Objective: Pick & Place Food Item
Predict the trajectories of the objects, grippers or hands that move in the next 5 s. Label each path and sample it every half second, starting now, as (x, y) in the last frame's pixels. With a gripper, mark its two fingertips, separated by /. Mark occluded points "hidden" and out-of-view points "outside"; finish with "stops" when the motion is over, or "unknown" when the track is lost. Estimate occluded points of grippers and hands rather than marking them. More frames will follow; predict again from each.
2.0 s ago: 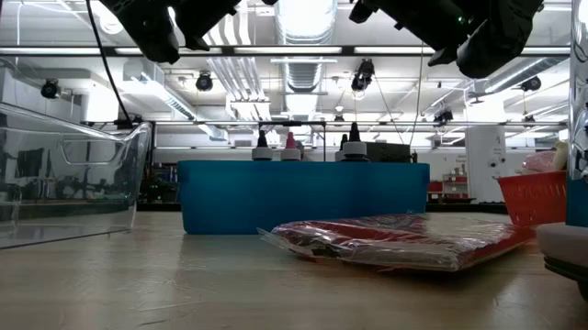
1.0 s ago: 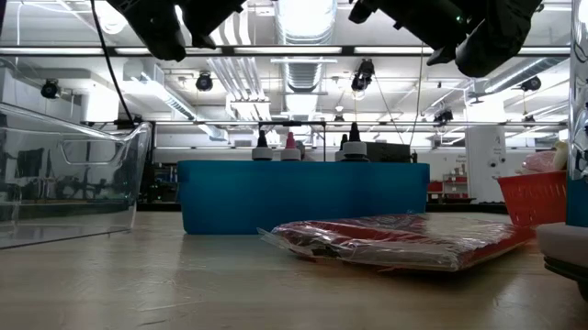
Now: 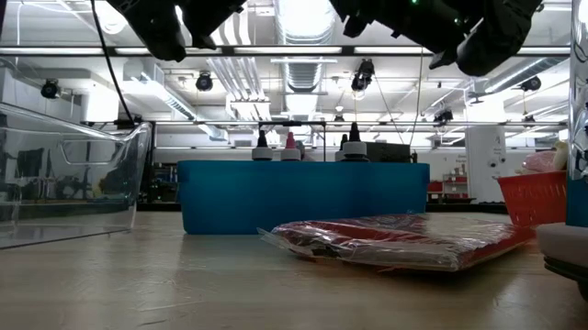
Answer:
pink squeeze bottle: hidden hidden (279, 13) (252, 67) (244, 83) (234, 106) (236, 128) (241, 137) (242, 136) (240, 135) (232, 143)
robot's left gripper: outside outside outside (267, 55)/(261, 51) (261, 74)/(255, 71) (251, 97)/(244, 94) (248, 120)/(241, 117) (261, 141)/(254, 138) (261, 134)/(253, 132) (258, 138)/(250, 136) (250, 147)/(242, 145)
robot's right gripper: outside outside (347, 5)/(339, 29) (362, 33)/(353, 55) outside/(378, 7) outside/(407, 21) (439, 10)/(418, 33) stops

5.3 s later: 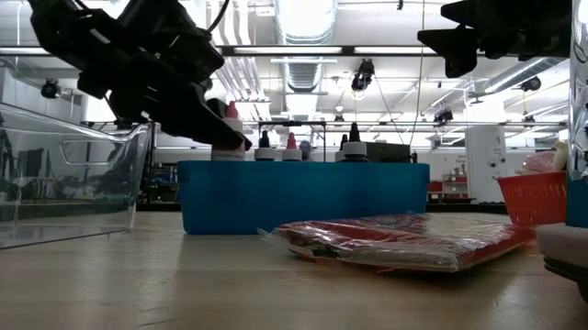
pink squeeze bottle: (228, 148) (225, 154) (221, 160) (220, 163) (220, 163) (220, 163) (220, 163) (220, 163) (223, 165) stops
robot's left gripper: (248, 150)/(239, 148) (244, 153)/(236, 151) (242, 151)/(225, 148) (246, 112)/(230, 107) (236, 67)/(220, 58) (233, 66)/(216, 54) (239, 66)/(212, 39) (315, 62)/outside (324, 168)/(333, 112) (323, 183)/(345, 140) (311, 194)/(333, 147)
robot's right gripper: (440, 13)/(418, 36) (440, 12)/(418, 35) (439, 11)/(418, 34) (439, 11)/(418, 35) (444, 36)/(422, 63) (451, 34)/(422, 65) (454, 41)/(430, 65) (499, 25)/(462, 55) (570, 25)/(510, 57) (586, 21)/(520, 56) (586, 24)/(521, 58)

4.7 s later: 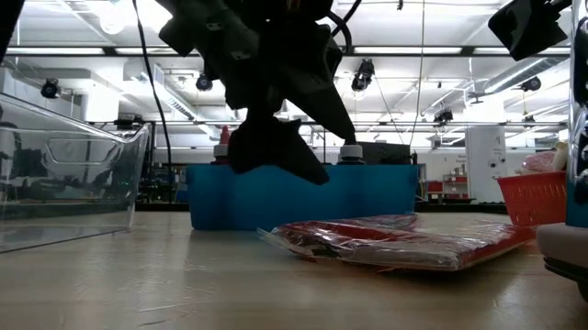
red food packet: (402, 241) (402, 241) (412, 242) (421, 244) (436, 237) (441, 231) (430, 236) (413, 182) (381, 155) (334, 72) (306, 31)
robot's left gripper: (322, 183)/(344, 139) (308, 222)/(333, 182) (328, 249)/(358, 213) (344, 253)/(370, 219) (360, 243)/(367, 235) (364, 239)/(364, 239) (352, 240)/(352, 240) (340, 167)/(340, 167) (319, 151)/(319, 151) (287, 81)/(287, 81) (272, 43)/(272, 43)
robot's right gripper: (586, 22)/(520, 56) (586, 24)/(521, 58) (586, 26)/(522, 58) (583, 27)/(524, 57) (582, 27)/(523, 56) (581, 24)/(522, 54) (580, 23)/(522, 53) (575, 16)/(517, 47) (548, 8)/(498, 36) outside outside

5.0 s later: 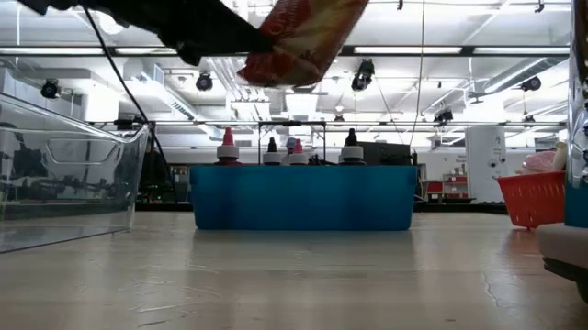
red food packet: (306, 31) (271, 23) (236, 15) (204, 9) (179, 9) (120, 19) (47, 44) (28, 72) (8, 99) (1, 103) (0, 114)
clear plastic bin: (64, 177) (64, 177) (64, 177) (64, 177) (64, 177) (64, 177) (63, 177) (59, 177) (55, 178) (51, 178) (50, 178)
robot's left gripper: (272, 43)/(272, 43) (232, 20)/(232, 20) (205, 22)/(205, 22) (178, 28)/(178, 28) (162, 22)/(162, 22) (115, 22)/(115, 22) (35, 48)/(35, 48) outside outside outside outside

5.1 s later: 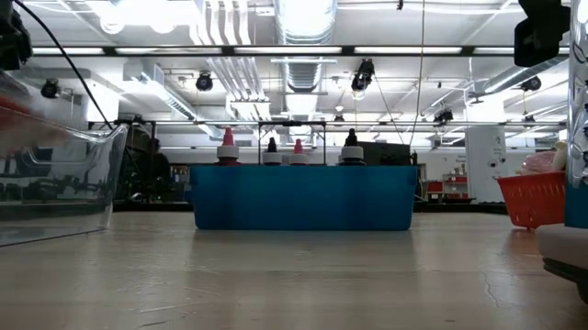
red food packet: (0, 117) (11, 216) stops
robot's left gripper: outside (5, 111)/outside (25, 99)/outside outside outside (82, 17)/outside (113, 39)/(83, 24) (83, 23)/(43, 4) (98, 41)/(64, 25) (105, 48)/(73, 33) (119, 56)/(94, 43)
robot's right gripper: outside outside outside/(512, 5) outside outside outside outside/(519, 8) outside/(519, 13) (555, 14)/(506, 37) (527, 36)/(485, 55) (509, 47)/(474, 64)

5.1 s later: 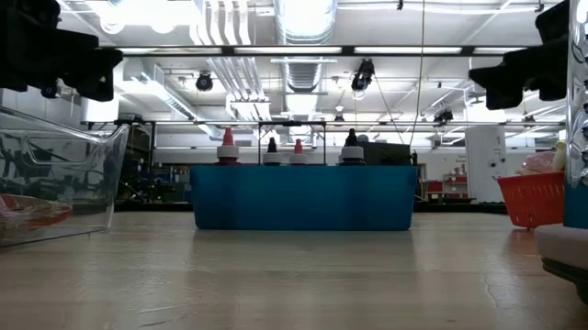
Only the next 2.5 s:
robot's right gripper: (506, 55)/(472, 71) (498, 78)/(467, 91) (496, 70)/(466, 87) (486, 61)/(461, 77) (491, 60)/(463, 76) (491, 61)/(463, 77)

